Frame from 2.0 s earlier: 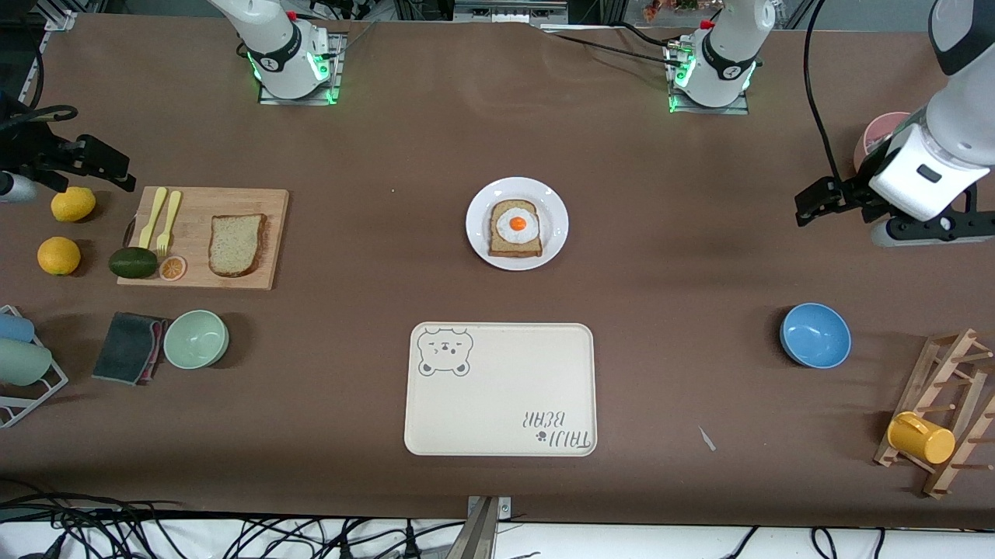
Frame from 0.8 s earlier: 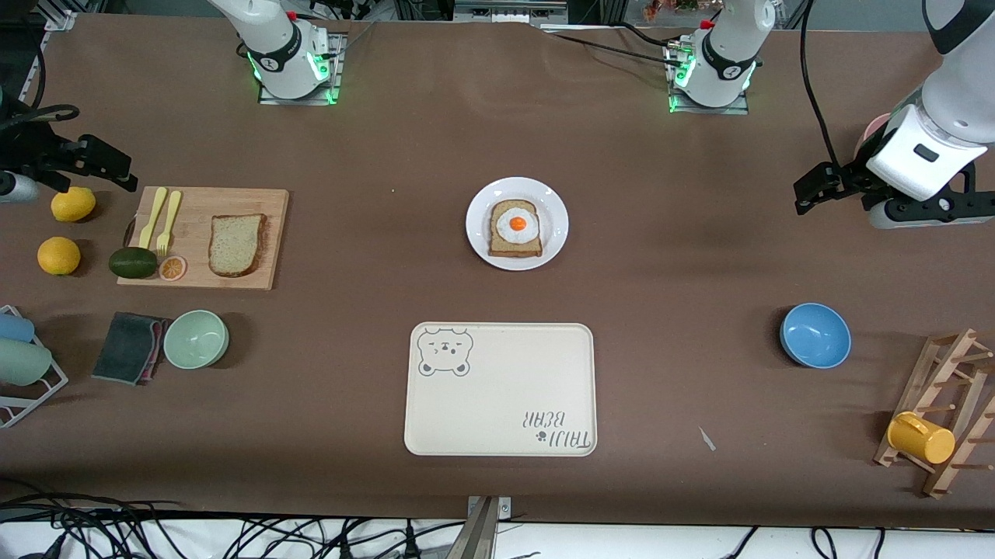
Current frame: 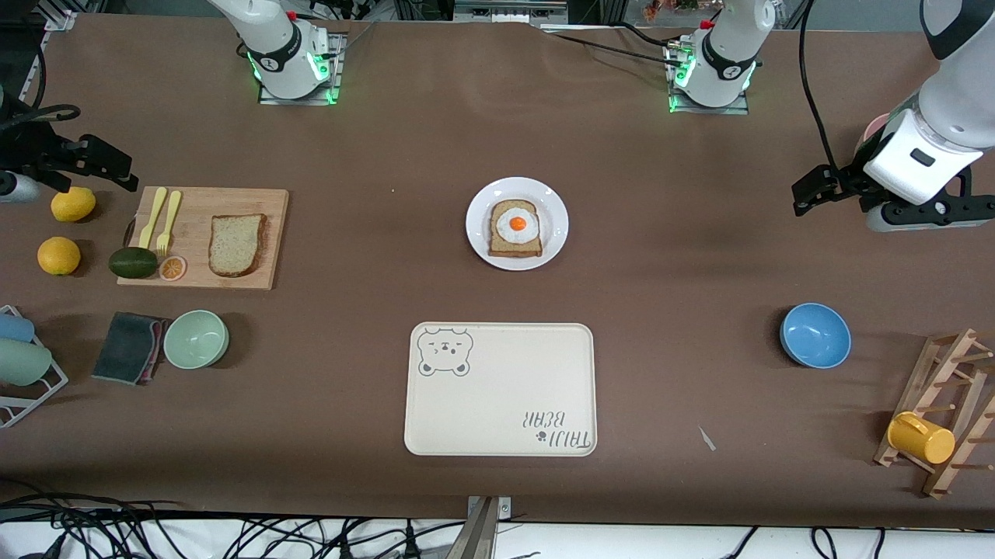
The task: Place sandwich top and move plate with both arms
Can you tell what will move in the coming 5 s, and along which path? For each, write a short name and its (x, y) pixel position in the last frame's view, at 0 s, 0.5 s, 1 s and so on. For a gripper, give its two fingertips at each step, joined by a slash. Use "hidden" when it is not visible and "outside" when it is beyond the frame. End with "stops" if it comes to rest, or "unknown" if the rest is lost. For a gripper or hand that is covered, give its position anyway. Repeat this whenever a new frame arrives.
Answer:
robot's right gripper: (71, 187)/(133, 186) (71, 187)/(133, 186) (100, 191)/(158, 189) (152, 238)/(203, 239) (194, 255)/(231, 263) (225, 267)/(249, 274) (238, 266)/(259, 274) (242, 264)/(260, 271) (247, 266)/(249, 267) (248, 262)/(249, 262) (298, 251)/(300, 252)

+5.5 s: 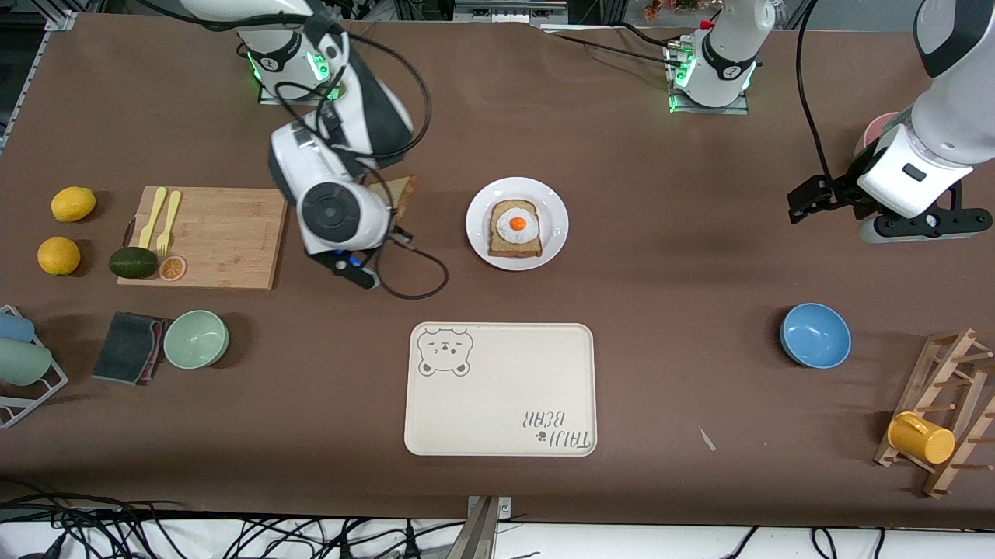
plain bread slice: (384, 203) (459, 210) (510, 216) stops
robot's left gripper: (793, 217)/(852, 213) (793, 217)/(852, 214) (798, 219)/(857, 215) (797, 220)/(856, 216) (798, 221)/(857, 217) (798, 221)/(856, 217) (797, 224)/(855, 220) (780, 234)/(835, 230) (760, 237)/(811, 234) (721, 231)/(764, 229) (718, 234)/(754, 233)
robot's right gripper: (383, 226)/(385, 227) (473, 217)/(474, 217) (508, 229)/(510, 230) (508, 227)/(524, 240) (457, 244)/(495, 270) (362, 268)/(410, 285) (242, 287)/(292, 292) (151, 240)/(207, 243) (72, 183)/(130, 190) (82, 185)/(141, 191) (84, 184)/(143, 190)

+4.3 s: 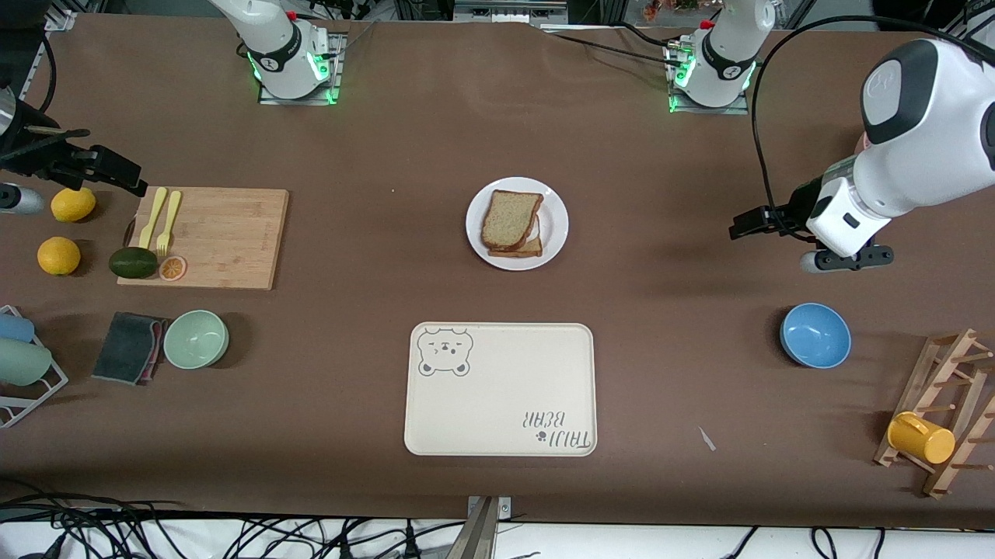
robot's left gripper: (731, 233)/(776, 230) (719, 232)/(757, 231) (698, 234)/(729, 236) (669, 214)/(692, 225) (657, 213)/(676, 227) (642, 228)/(657, 239) (603, 220)/(616, 231) (581, 226)/(595, 236) (574, 222)/(584, 233) (564, 217)/(577, 228) (557, 217)/(568, 228)

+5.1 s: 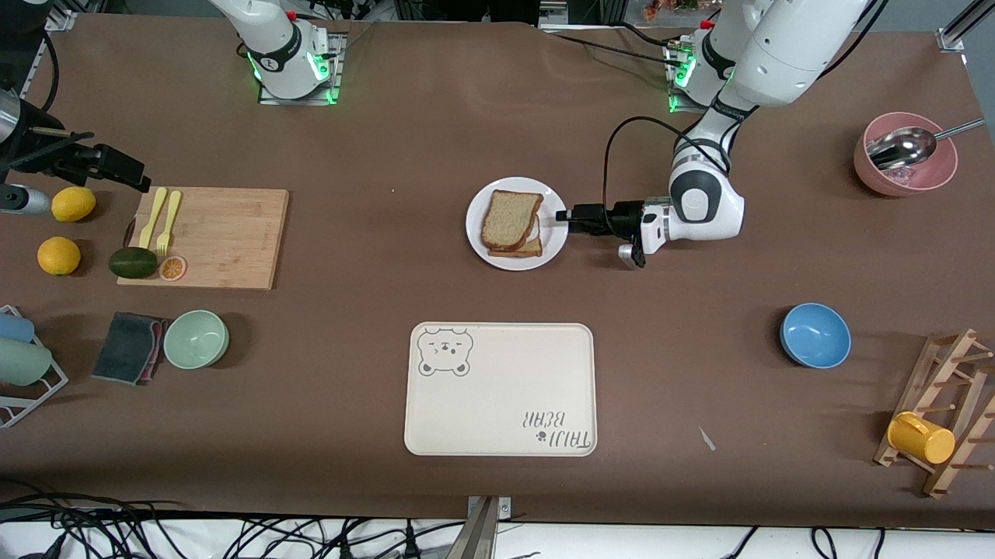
plain bread slice: (512, 219) (511, 219) (510, 219) (509, 219) (511, 223) (512, 233) (512, 250) (514, 278) (517, 310) (517, 336) (520, 362)
white round plate: (516, 224) (516, 224) (515, 224) (515, 224) (515, 225) (515, 234) (515, 251) (517, 278) (521, 310) (522, 334) (527, 359)
toast with fried egg: (515, 228) (515, 228) (514, 228) (513, 228) (514, 229) (515, 239) (515, 256) (518, 285) (521, 318) (522, 342) (527, 368)
robot's left gripper: (556, 217)/(567, 227) (550, 213)/(560, 223) (548, 216)/(554, 222) (550, 218)/(552, 220) (551, 220)/(552, 220) (553, 227)/(553, 228) (552, 245)/(553, 245) (555, 269)/(556, 270) (560, 299)/(561, 299) (559, 321)/(560, 321) (564, 342)/(565, 342)

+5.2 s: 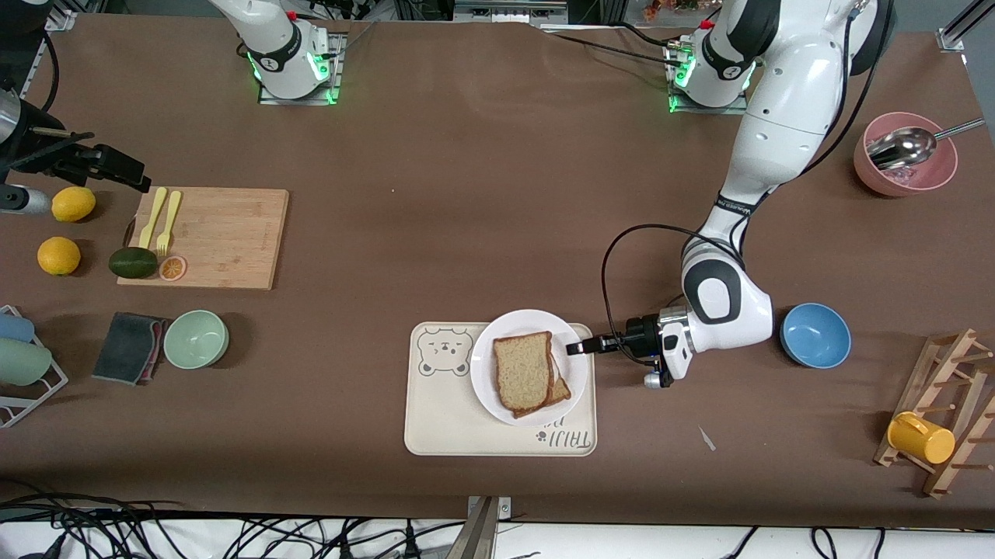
robot's left gripper: (567, 350)/(567, 350) (569, 365)/(570, 364) (565, 365)/(566, 365) (563, 367)/(566, 367) (561, 369)/(574, 367) (562, 365)/(578, 365) (580, 355)/(603, 358) (627, 348)/(656, 353) (706, 311)/(742, 319) (794, 257)/(841, 264) (869, 191)/(928, 195)

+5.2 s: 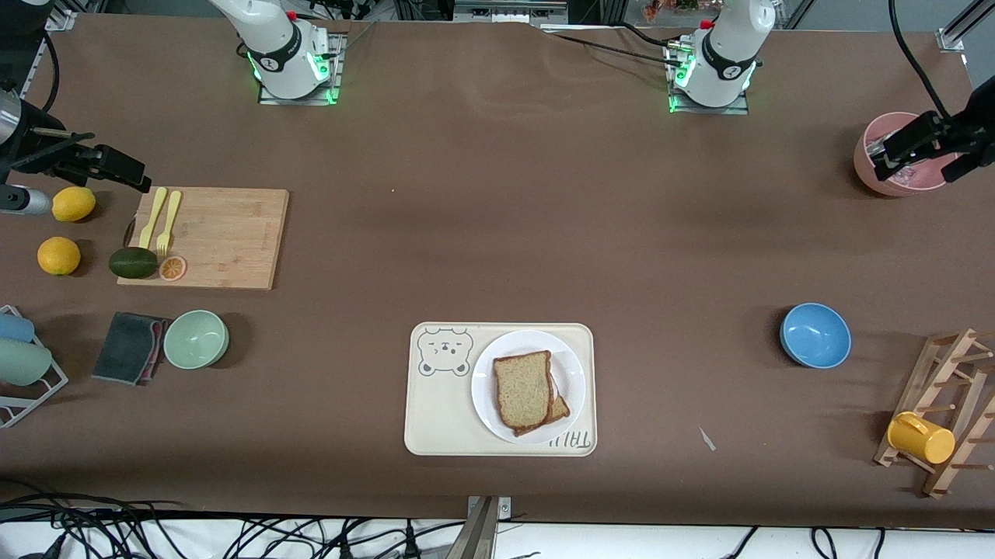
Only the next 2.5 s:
robot's left gripper: (878, 174)/(940, 175) (869, 157)/(932, 154) stops
robot's right gripper: (87, 180)/(146, 187) (87, 180)/(146, 187) (87, 180)/(146, 187) (88, 181)/(146, 187) (154, 207)/(208, 208) (187, 227)/(242, 229)

